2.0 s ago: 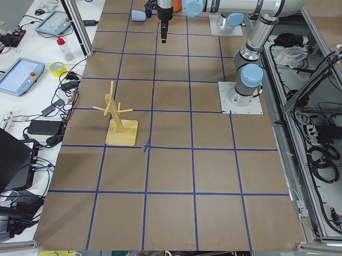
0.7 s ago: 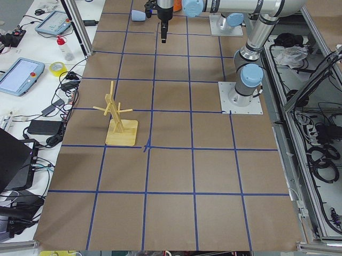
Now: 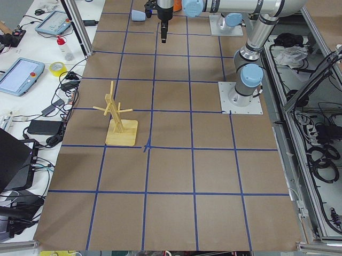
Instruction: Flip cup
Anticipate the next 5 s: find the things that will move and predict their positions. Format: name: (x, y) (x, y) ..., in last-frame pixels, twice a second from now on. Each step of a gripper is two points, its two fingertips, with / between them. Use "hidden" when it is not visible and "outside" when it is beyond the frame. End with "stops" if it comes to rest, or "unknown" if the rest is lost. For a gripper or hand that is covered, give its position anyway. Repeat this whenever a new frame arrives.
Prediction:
light blue cup: (138, 16) (138, 16) (138, 16) (138, 16) (138, 16) (136, 16) (132, 16) (132, 28) (135, 41) (139, 51) (143, 57)
robot's right gripper: outside outside (135, 10)/(134, 3) (137, 17)/(137, 10) (137, 20)/(138, 13) (135, 19)/(135, 13) (131, 22)/(129, 15) (133, 36)/(128, 30) (139, 47)/(129, 43) (146, 56)/(135, 55) (149, 61)/(138, 60)

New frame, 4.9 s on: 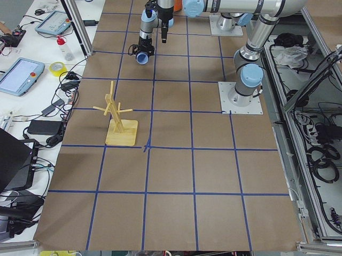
light blue cup: (143, 57) (145, 59) (148, 61) (148, 60) (147, 59) (147, 59) (148, 59) (148, 59) (148, 56) (149, 51) (146, 48)
robot's left gripper: (164, 43)/(165, 32) (164, 43)/(164, 33) (161, 46)/(161, 35) (159, 47)/(160, 36) (155, 48)/(155, 34) (148, 65)/(148, 51) (146, 70)/(146, 55) (144, 68)/(143, 54) (146, 62)/(145, 49) (147, 55)/(146, 46) (145, 44)/(145, 44)
robot's right gripper: (148, 60)/(138, 59) (151, 63)/(140, 62) (153, 64)/(143, 64) (155, 64)/(143, 63) (153, 58)/(141, 56) (149, 44)/(137, 40) (146, 18)/(138, 12) (153, 1)/outside outside stops

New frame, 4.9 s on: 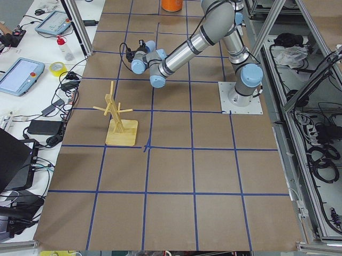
light blue cup: (149, 47) (134, 52) (124, 59) (125, 70) (126, 82) (128, 85) stops
robot's left gripper: (145, 45)/(145, 44) (135, 41)/(135, 41) (122, 53)/(122, 52) (124, 70)/(124, 70) (128, 75)/(128, 75) (126, 77)/(131, 73) (130, 63)/(138, 56) (148, 40)/(156, 32) (161, 33)/(167, 23) (162, 36)/(165, 25) (163, 38)/(164, 27)

